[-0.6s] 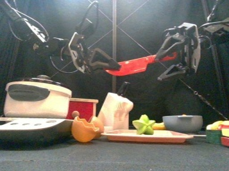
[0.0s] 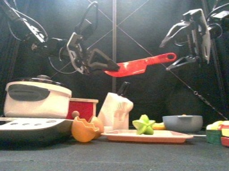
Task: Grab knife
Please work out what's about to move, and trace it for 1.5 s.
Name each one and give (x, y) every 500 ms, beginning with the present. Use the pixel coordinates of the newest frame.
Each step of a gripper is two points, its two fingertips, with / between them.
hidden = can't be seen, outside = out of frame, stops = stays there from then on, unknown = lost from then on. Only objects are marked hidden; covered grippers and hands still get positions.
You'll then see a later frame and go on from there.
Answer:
robot's right gripper: (164, 43)/(169, 65) (172, 25)/(179, 45) (181, 38)/(175, 54) (171, 50)/(166, 63)

